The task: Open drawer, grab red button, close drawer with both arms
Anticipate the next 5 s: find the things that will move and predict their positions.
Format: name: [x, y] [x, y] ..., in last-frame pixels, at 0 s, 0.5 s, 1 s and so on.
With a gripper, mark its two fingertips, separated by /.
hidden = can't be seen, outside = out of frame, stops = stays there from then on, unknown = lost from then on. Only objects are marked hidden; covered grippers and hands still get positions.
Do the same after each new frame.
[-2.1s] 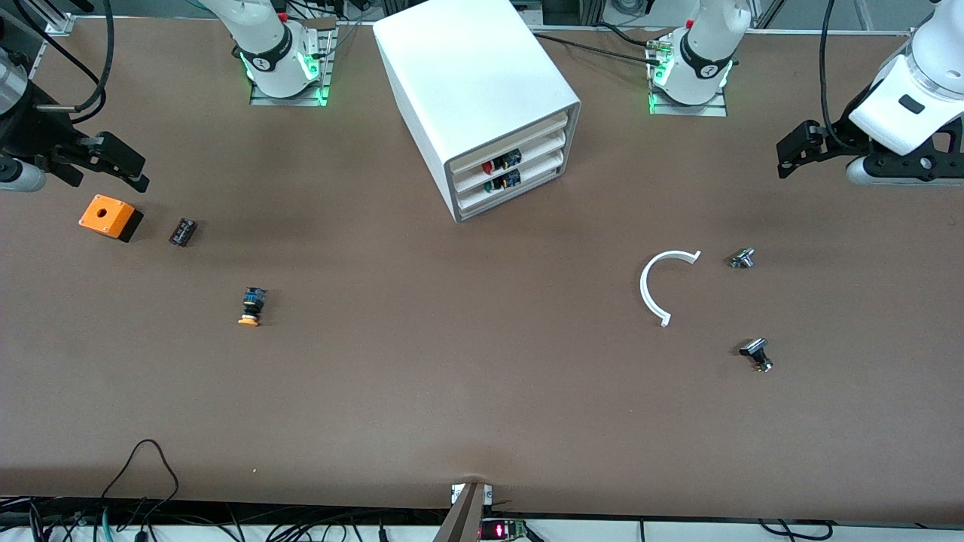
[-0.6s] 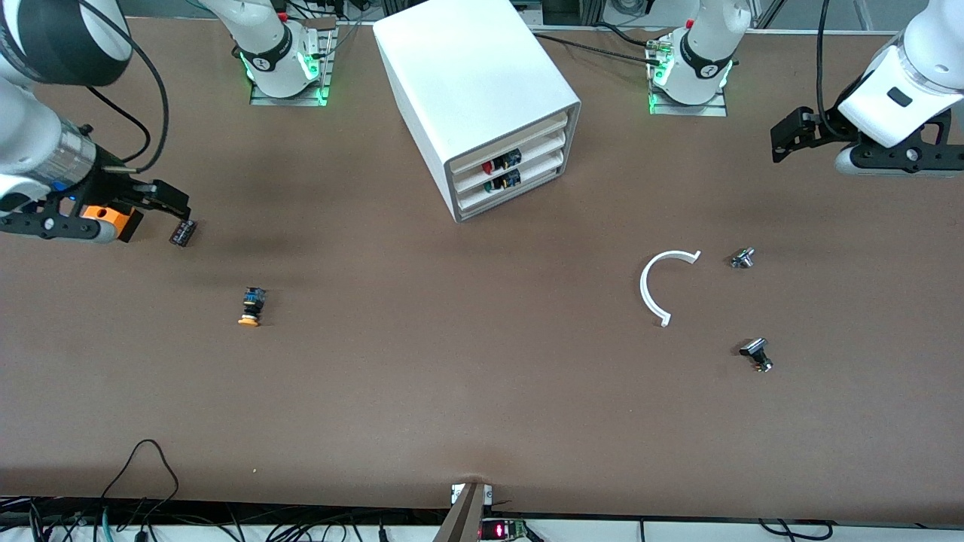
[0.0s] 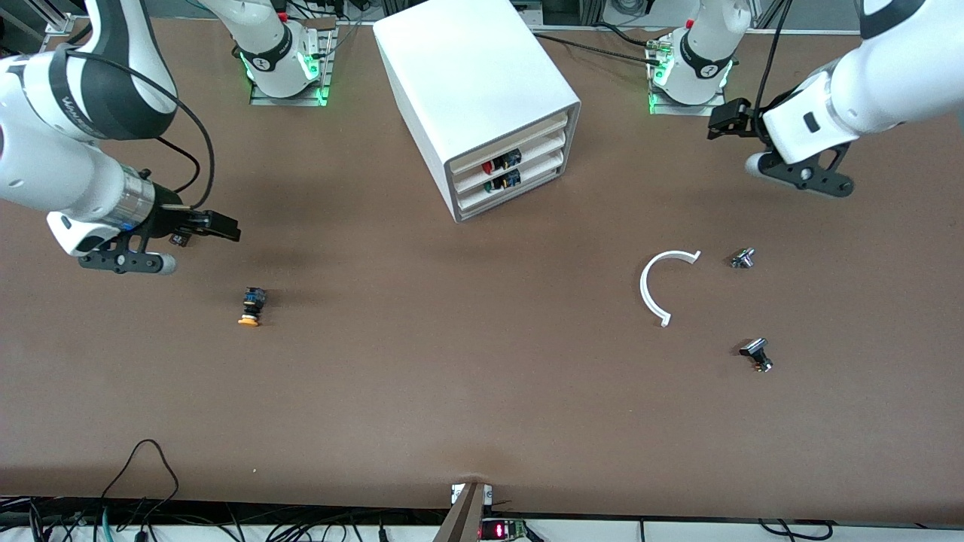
red push button: [502, 161] [502, 161] [502, 161] [502, 161] [502, 161] [503, 164] [517, 187] [536, 219] stops
white drawer: [485, 117] [485, 117] [485, 117] [485, 117] [485, 117] [487, 120] [500, 143] [520, 175] stops
robot's left gripper: [711, 134]/[762, 150] [647, 168]/[680, 191] [589, 183]/[604, 209] [551, 160]/[557, 183] [531, 144]/[534, 163] [525, 150]/[525, 152] [543, 179]/[543, 181] [558, 210]/[560, 218] [582, 206]/[592, 232] [632, 203]/[660, 229] [653, 200]/[700, 215]
robot's right gripper: [189, 233]/[236, 236] [235, 238]/[281, 245] [270, 243]/[315, 256] [300, 237]/[343, 256] [336, 236]/[376, 261] [371, 238]/[406, 269] [421, 227]/[451, 265] [474, 220]/[498, 259] [508, 211]/[534, 245] [524, 199]/[550, 231] [530, 201]/[550, 225]

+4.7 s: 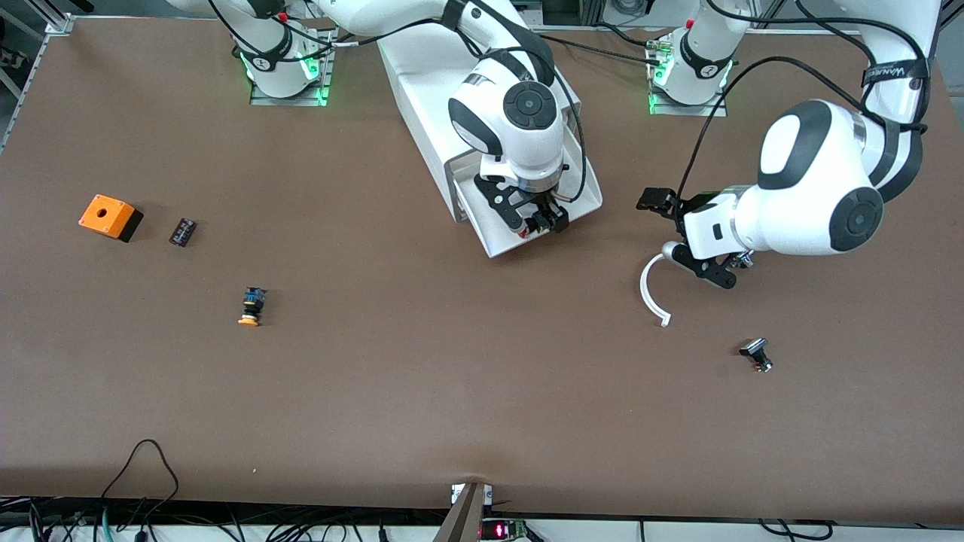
red push button: [536, 221] [535, 222] [510, 239] [461, 263] [379, 294] [309, 319] [303, 314] [298, 310] stops
white drawer: [521, 178] [521, 178] [521, 178] [521, 178] [521, 178] [521, 177] [504, 150] [488, 123] stops
robot's left gripper: [640, 204]/[676, 226] [666, 193]/[716, 206] [682, 225]/[731, 230] [642, 246]/[688, 245] [572, 253]/[609, 242] [551, 246]/[585, 231] [521, 217]/[557, 206] [498, 192]/[534, 182] [494, 185]/[530, 176] [496, 184]/[533, 174] [568, 204]/[615, 195]
robot's right gripper: [527, 197]/[552, 227] [534, 207]/[546, 221] [534, 215]/[545, 229] [466, 247]/[483, 259] [367, 277]/[387, 282] [300, 304]/[319, 304] [292, 305]/[309, 304] [288, 299]/[305, 299] [274, 307]/[302, 308] [209, 312]/[254, 312] [155, 271]/[206, 269]

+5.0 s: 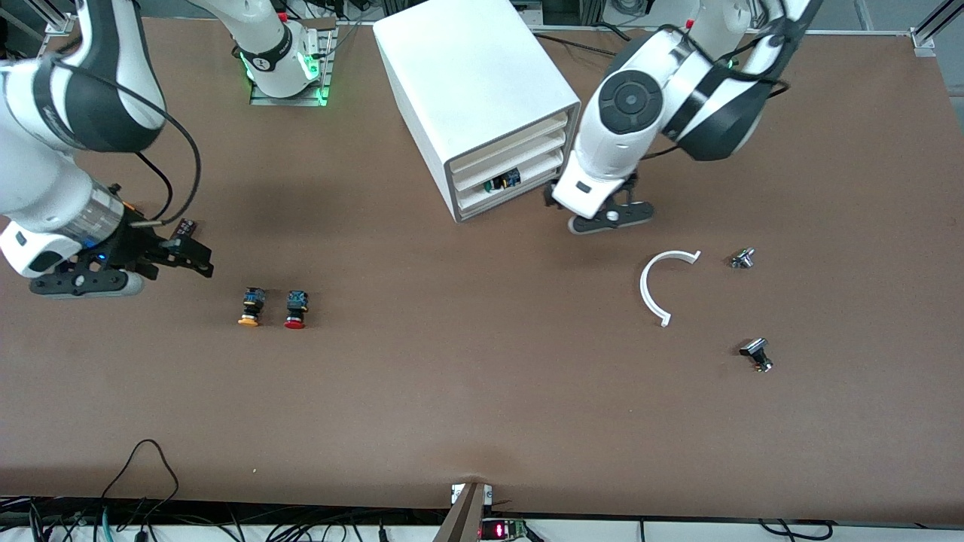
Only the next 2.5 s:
robot's left gripper: [563, 203]/[610, 194] [674, 212]/[732, 213] [788, 200]/[849, 210] [792, 197]/[851, 205] [790, 173]/[850, 179] [787, 172]/[848, 178]
robot's right gripper: [156, 273]/[207, 271] [114, 226]/[174, 228] [97, 175]/[158, 182] [89, 163]/[149, 172] stops

